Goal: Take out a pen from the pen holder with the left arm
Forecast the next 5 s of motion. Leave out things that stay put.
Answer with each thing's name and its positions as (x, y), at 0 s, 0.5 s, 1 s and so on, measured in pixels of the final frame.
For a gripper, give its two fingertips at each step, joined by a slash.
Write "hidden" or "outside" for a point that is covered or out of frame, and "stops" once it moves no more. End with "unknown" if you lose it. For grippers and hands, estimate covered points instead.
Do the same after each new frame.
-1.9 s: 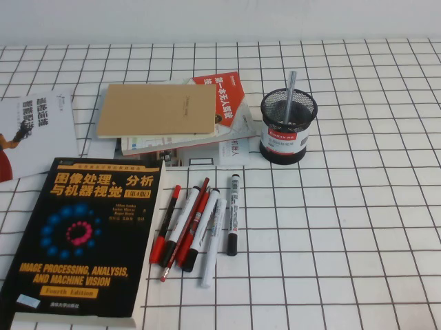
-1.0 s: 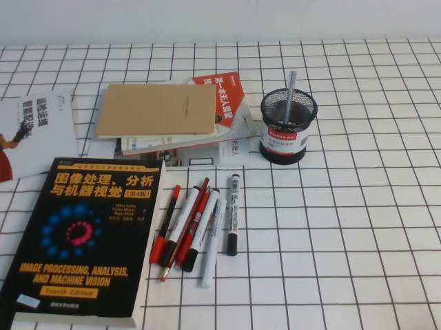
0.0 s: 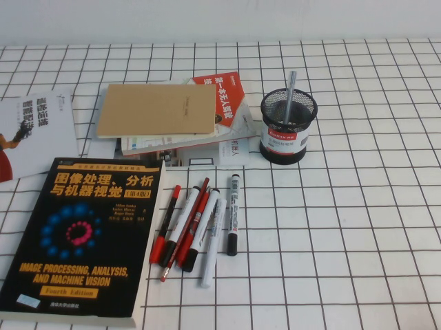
silver-gray pen: (288, 109) (288, 109) (288, 109) (288, 109) (288, 109) (288, 109) (288, 109) (288, 109) (287, 107) (282, 89) (287, 35)
black robot gripper: outside (15, 239)/(21, 247) (104, 166)/(107, 175) (195, 103)/(198, 112) (257, 76)/(268, 83) (272, 77)/(298, 87) (278, 80)/(310, 92) (280, 84)/(306, 93) (288, 82)/(295, 84) (286, 62)/(293, 65) (294, 20)/(301, 21)

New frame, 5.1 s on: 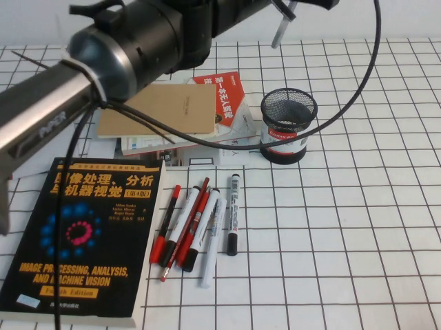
silver-gray pen: (291, 6) (248, 60) hidden hidden (296, 144) (288, 157) (276, 176) (257, 185) (207, 221) (169, 227) (209, 229)
black robot gripper: (300, 0)/(308, 0) (260, 40)/(267, 43) (186, 54)/(193, 59) (236, 67)/(243, 72) (297, 101)/(305, 105) (301, 129)/(308, 134) (290, 150)/(297, 155) (272, 160)/(279, 165) (219, 192)/(226, 196) (177, 195)/(185, 198) (208, 195)/(216, 196)

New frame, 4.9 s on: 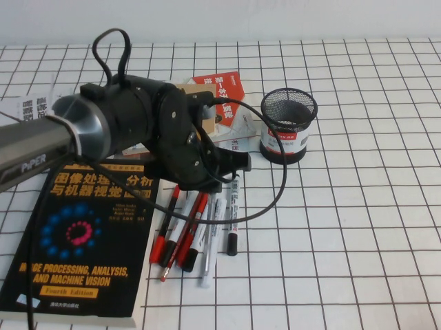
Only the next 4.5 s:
black robot gripper: (209, 197)/(216, 197) (206, 191)/(213, 192) (202, 190)/(213, 191) (189, 166)/(218, 166) (181, 157)/(172, 200) (118, 206)/(108, 245) (99, 220)/(92, 251) (52, 241)/(57, 252) outside outside

